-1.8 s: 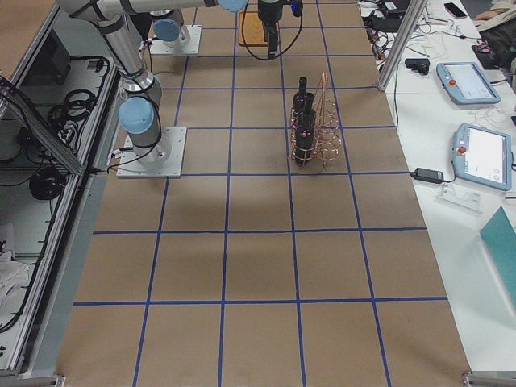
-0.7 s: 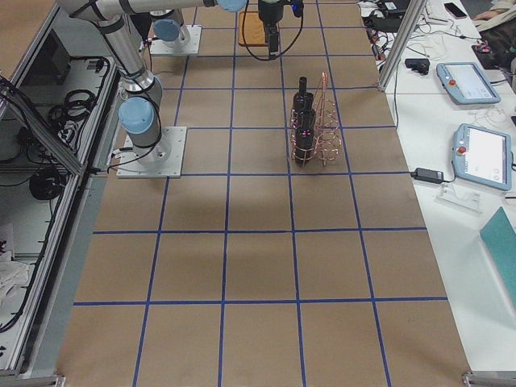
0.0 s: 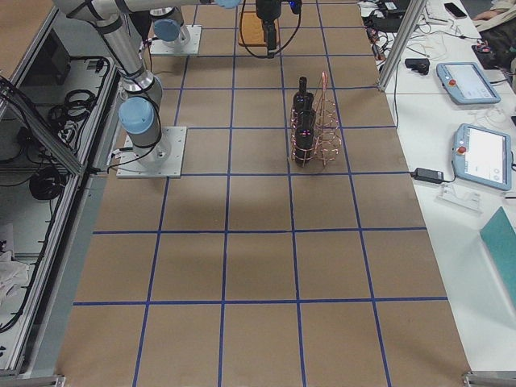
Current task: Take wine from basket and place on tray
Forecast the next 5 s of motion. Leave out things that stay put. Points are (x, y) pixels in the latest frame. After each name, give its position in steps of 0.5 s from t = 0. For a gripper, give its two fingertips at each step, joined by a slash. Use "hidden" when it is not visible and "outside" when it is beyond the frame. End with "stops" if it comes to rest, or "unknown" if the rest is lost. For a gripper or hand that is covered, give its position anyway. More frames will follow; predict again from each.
robot's right gripper: (268, 43)/(271, 58) (272, 43)/(276, 58) (280, 53)/(287, 68) (293, 69)/(301, 84) (303, 84)/(311, 98) (306, 90)/(313, 103) (305, 93)/(312, 106) (305, 95)/(311, 108) (305, 99)/(311, 111) stops

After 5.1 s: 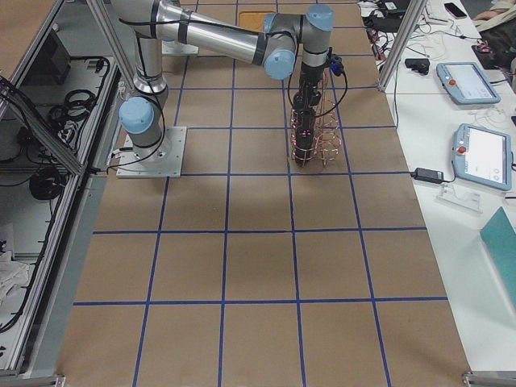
dark wine bottle: (306, 123) (306, 123) (306, 121) (306, 114) (302, 101) (292, 85) (282, 69) (275, 62) (269, 57) (264, 52) (262, 54)
robot's right gripper: (305, 102)/(309, 111) (306, 102)/(309, 109) (307, 102)/(310, 107) (307, 101)/(310, 106) (303, 85)/(306, 90) (289, 67)/(292, 72) (279, 47)/(282, 52) (271, 28)/(272, 33) (268, 29)/(269, 34) (262, 33)/(262, 37) (258, 36)/(257, 40)

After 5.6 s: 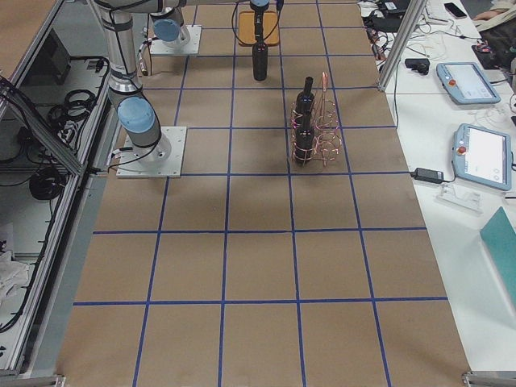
dark wine bottle: (260, 56) (260, 56) (260, 56) (260, 56) (260, 56) (260, 56) (261, 54) (265, 42) (271, 21) hidden hidden
robot's left gripper: outside outside outside (270, 8)/(274, 18) (264, 23)/(266, 33) (259, 30)/(261, 39) (259, 34)/(260, 38) (264, 22)/(263, 26) outside/(268, 0) outside outside
robot's right gripper: (259, 31)/(258, 41) (270, 19)/(268, 34) (279, 27)/(278, 43) (285, 41)/(286, 57) (289, 54)/(291, 69) stops

